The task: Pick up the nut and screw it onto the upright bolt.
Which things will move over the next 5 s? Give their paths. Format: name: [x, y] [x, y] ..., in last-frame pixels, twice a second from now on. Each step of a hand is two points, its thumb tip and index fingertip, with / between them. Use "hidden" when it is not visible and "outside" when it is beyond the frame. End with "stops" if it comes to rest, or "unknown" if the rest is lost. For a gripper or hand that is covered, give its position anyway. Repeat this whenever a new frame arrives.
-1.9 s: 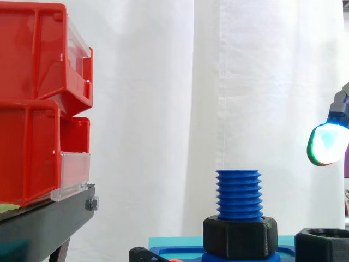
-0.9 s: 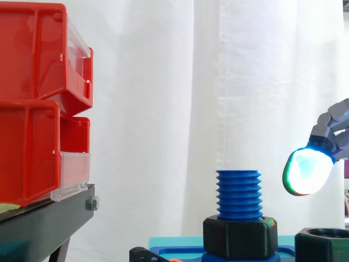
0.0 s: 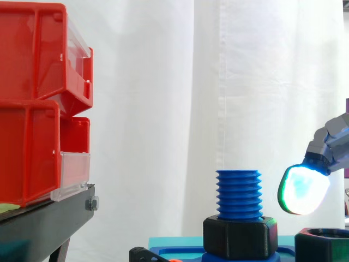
black hex nut: [329, 248] [330, 249] [330, 250] [330, 251] [330, 251] [329, 250] [322, 248] [315, 247] stops
five-fingered robot hand: [348, 164]/[293, 209] [348, 176]/[295, 218] [348, 189]/[296, 227] [348, 193]/[295, 230] [348, 195]/[293, 230] [348, 202]/[294, 233] [348, 229]/[306, 244] [348, 238]/[307, 244] [348, 238]/[305, 244] [348, 239]/[305, 244] [348, 241]/[304, 244]

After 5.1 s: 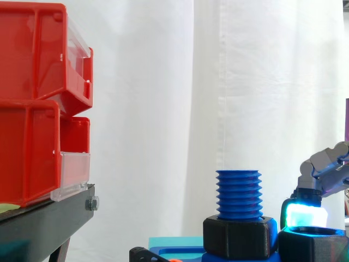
black hex nut: [313, 247] [313, 247] [313, 246] [312, 246] [314, 246] [316, 247] [320, 236] [332, 201] [301, 141] [239, 73] [235, 105]
five-fingered robot hand: [348, 241]/[304, 245] [348, 242]/[303, 243] [348, 241]/[301, 240] [345, 239]/[302, 238] [346, 239]/[308, 238] [347, 240]/[312, 239] [348, 220]/[317, 227] [348, 179]/[328, 197] [313, 116]/[299, 148] [254, 43]/[241, 93] [251, 76]/[236, 115]

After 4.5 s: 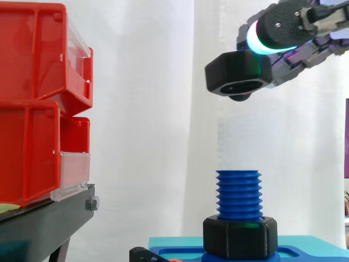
black hex nut: [239, 73] [235, 105] [233, 132] [234, 141] [235, 150] [237, 159] [238, 165] [241, 168] stops
five-fingered robot hand: [254, 43]/[241, 93] [251, 76]/[236, 115] [248, 104]/[232, 134] [250, 113]/[234, 142] [252, 122]/[237, 151] [255, 128]/[238, 154] [258, 134]/[239, 157] [261, 142]/[242, 163] [243, 102]/[218, 149] [228, 32]/[190, 120] [228, 6]/[184, 115]

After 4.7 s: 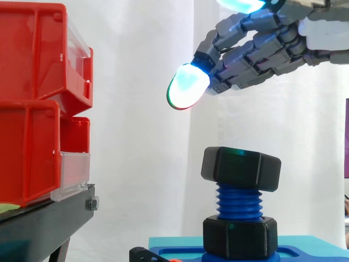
five-fingered robot hand: [224, 0]/[178, 105] [231, 10]/[188, 122] [237, 20]/[197, 140] [236, 17]/[192, 137] [232, 4]/[183, 121] [226, 26]/[177, 136] [218, 71]/[175, 179] [217, 85]/[179, 184] [208, 92]/[188, 180] [206, 75]/[174, 160] [200, 34]/[155, 141]

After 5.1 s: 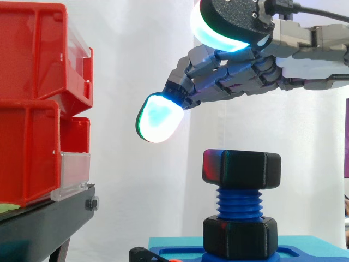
five-fingered robot hand: [198, 25]/[151, 138] [204, 21]/[151, 147] [224, 29]/[156, 168] [240, 42]/[163, 188] [240, 75]/[178, 203] [243, 112]/[193, 215] [244, 104]/[186, 200] [241, 69]/[170, 171] [243, 35]/[162, 152] [251, 57]/[172, 168] [252, 72]/[185, 176]

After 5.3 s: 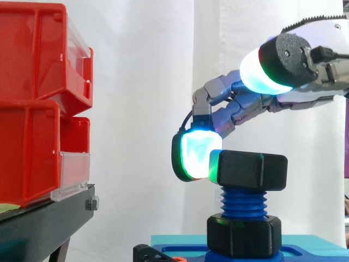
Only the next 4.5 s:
black hex nut: [248, 170] [243, 172] [242, 171] [241, 170] [240, 169] [243, 169] [247, 169] [249, 170] [243, 173] [239, 175]
five-fingered robot hand: [246, 74]/[196, 175] [243, 61]/[224, 159] [245, 45]/[205, 153] [247, 29]/[186, 147] [249, 13]/[166, 141] [250, 38]/[175, 157] [250, 62]/[183, 173] [251, 81]/[194, 183] [250, 76]/[213, 171] [249, 71]/[228, 161]

